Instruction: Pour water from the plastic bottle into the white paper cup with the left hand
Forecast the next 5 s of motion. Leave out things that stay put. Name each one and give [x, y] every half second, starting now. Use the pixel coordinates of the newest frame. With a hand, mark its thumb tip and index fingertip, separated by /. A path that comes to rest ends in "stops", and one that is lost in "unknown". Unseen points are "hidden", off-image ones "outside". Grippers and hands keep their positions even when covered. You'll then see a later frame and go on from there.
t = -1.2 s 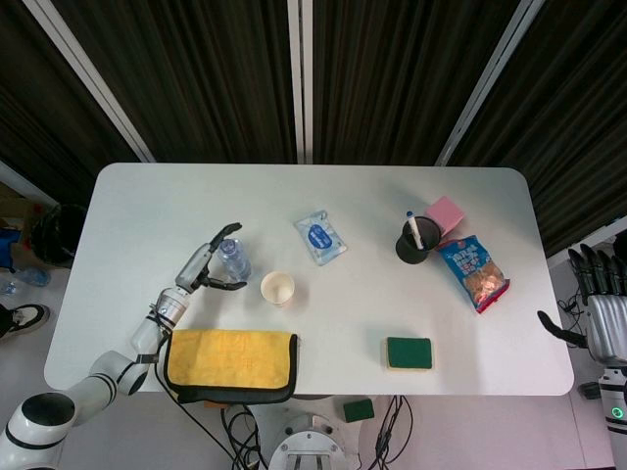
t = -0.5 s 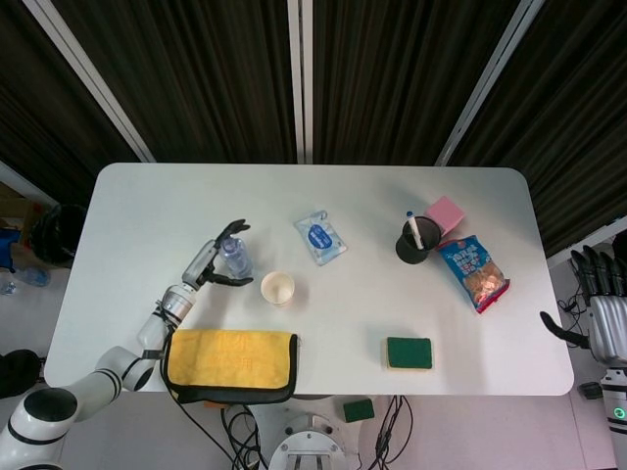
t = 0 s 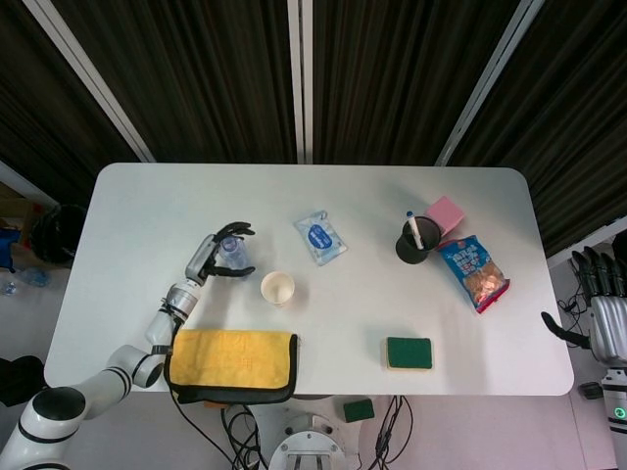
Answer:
left robot hand: [255, 268]/[255, 233] [256, 264]/[256, 243] [255, 258]/[254, 253] [255, 255]/[250, 256] [256, 254]/[250, 255] [248, 265]/[247, 253] [244, 273]/[247, 253] [247, 277]/[251, 255] [252, 279]/[257, 254] stops

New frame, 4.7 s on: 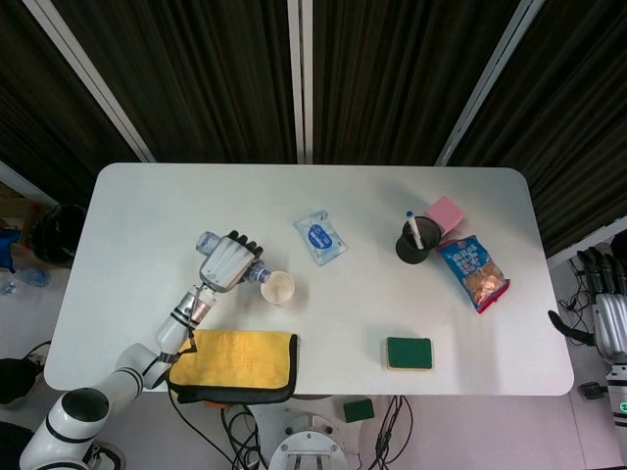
clear plastic water bottle: [232, 258] [232, 257] [232, 256] [232, 256] [233, 254] [209, 240] [196, 248] stops
left robot hand: [253, 279]/[261, 254] [253, 279]/[262, 253] [253, 279]/[263, 253] [253, 278]/[262, 252] [252, 272]/[257, 249] [230, 234]/[223, 235] [214, 232]/[208, 236] [222, 244]/[216, 227] [220, 246]/[202, 222] [210, 246]/[188, 220] [180, 250]/[153, 219]

